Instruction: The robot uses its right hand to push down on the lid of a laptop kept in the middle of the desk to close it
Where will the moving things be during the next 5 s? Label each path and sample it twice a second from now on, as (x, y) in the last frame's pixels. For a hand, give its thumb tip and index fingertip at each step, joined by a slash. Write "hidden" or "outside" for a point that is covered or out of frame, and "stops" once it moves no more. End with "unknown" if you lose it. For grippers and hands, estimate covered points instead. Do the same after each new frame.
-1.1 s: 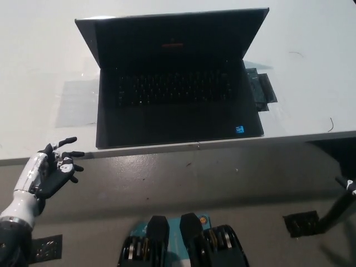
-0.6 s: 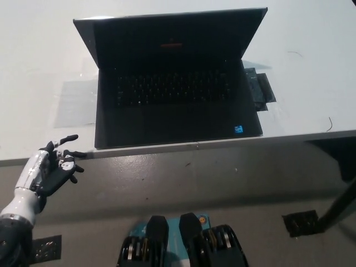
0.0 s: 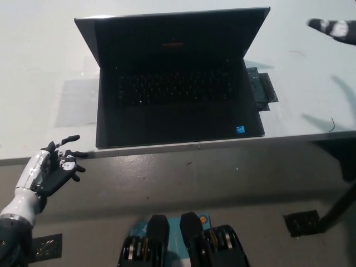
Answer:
left robot hand: (68, 152)/(79, 137) (71, 150)/(82, 136) (75, 149)/(87, 135) (77, 148)/(89, 134) (77, 147)/(89, 134) (77, 144)/(89, 131) (78, 140)/(90, 127) (78, 140)/(90, 126) (79, 139)/(91, 125) (81, 138)/(93, 125) (81, 137)/(94, 124)
right robot hand: (308, 23)/(350, 0) (229, 17)/(256, 0) (189, 61)/(197, 0) (190, 65)/(192, 0) (206, 52)/(205, 5) (212, 60)/(210, 14) (212, 87)/(209, 25) (206, 31)/(216, 2) (201, 29)/(205, 0) (203, 43)/(202, 0) (205, 54)/(202, 4)

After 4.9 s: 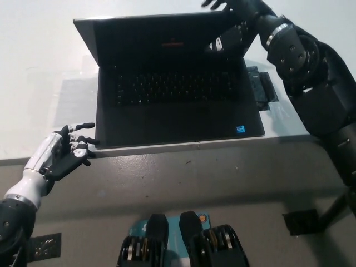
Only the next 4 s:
grey laptop lid: (172, 38) (172, 44) (174, 58) (175, 82) (175, 100) stops
left robot hand: (81, 137)/(94, 125) (81, 135)/(95, 123) (81, 132)/(93, 118) (79, 129)/(92, 116) (78, 127)/(92, 114) (77, 129)/(90, 117) (76, 134)/(87, 121) (73, 135)/(86, 122) (72, 135)/(85, 122)
right robot hand: (205, 50)/(202, 6) (203, 70)/(203, 0) (200, 86)/(210, 16) (208, 125)/(226, 64) (218, 156)/(241, 109) (233, 156)/(257, 104) (269, 139)/(296, 71) (317, 188)/(355, 142) (320, 194)/(355, 153)

